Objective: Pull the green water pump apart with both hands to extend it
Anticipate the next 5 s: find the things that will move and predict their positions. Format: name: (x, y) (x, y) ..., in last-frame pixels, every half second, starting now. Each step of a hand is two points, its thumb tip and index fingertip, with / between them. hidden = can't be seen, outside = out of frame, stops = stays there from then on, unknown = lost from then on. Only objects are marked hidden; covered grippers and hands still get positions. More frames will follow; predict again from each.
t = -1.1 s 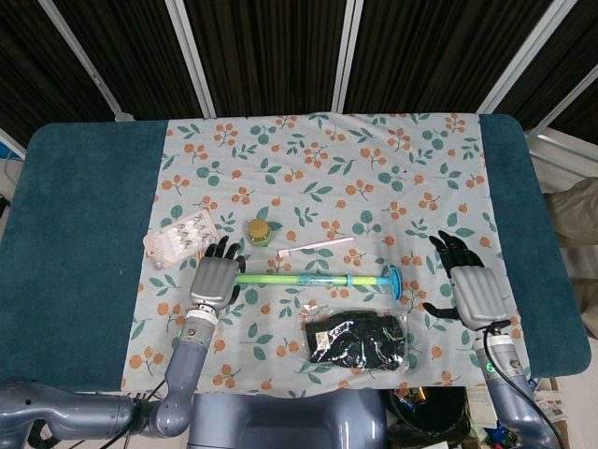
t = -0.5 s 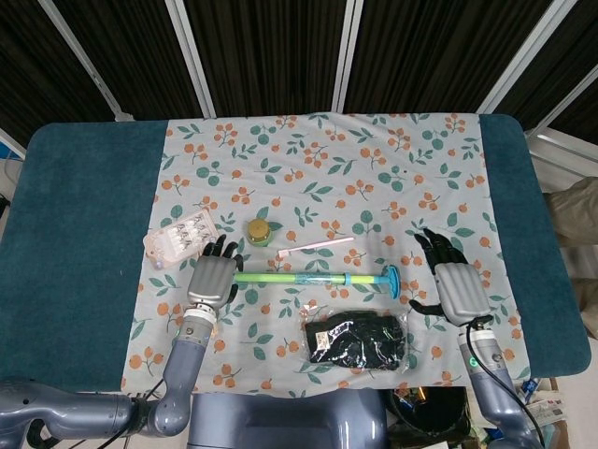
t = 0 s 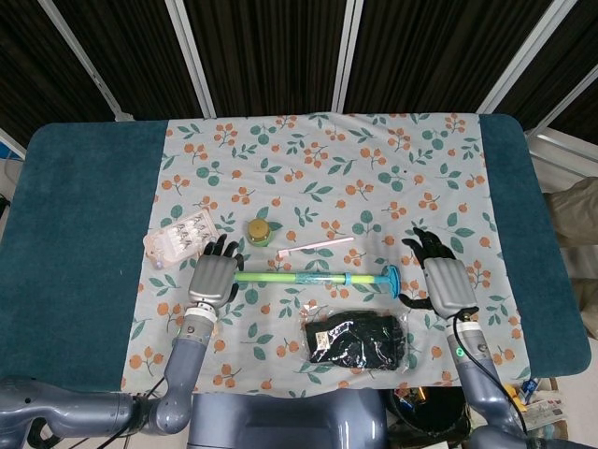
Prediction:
green and blue water pump: (309, 278) (309, 277) (307, 275) (306, 274) (306, 272) (306, 272) (306, 272) (309, 269) (313, 267) stops
left robot hand: (236, 283)/(241, 268) (236, 282)/(241, 268) (235, 281)/(240, 266) (235, 280)/(239, 265) (235, 278)/(240, 263) (235, 277)/(239, 262) (235, 278)/(240, 263) (233, 279)/(236, 264) (221, 278)/(224, 262) (197, 276)/(198, 260) (175, 273)/(176, 257)
right robot hand: (399, 296)/(403, 240) (381, 288)/(383, 259) (375, 284)/(378, 260) (374, 283)/(377, 262) (374, 283)/(377, 265) (377, 280)/(380, 268) (379, 277)/(382, 267) (386, 271)/(389, 261) (405, 268)/(408, 259) (428, 266)/(431, 258) (446, 269)/(449, 260)

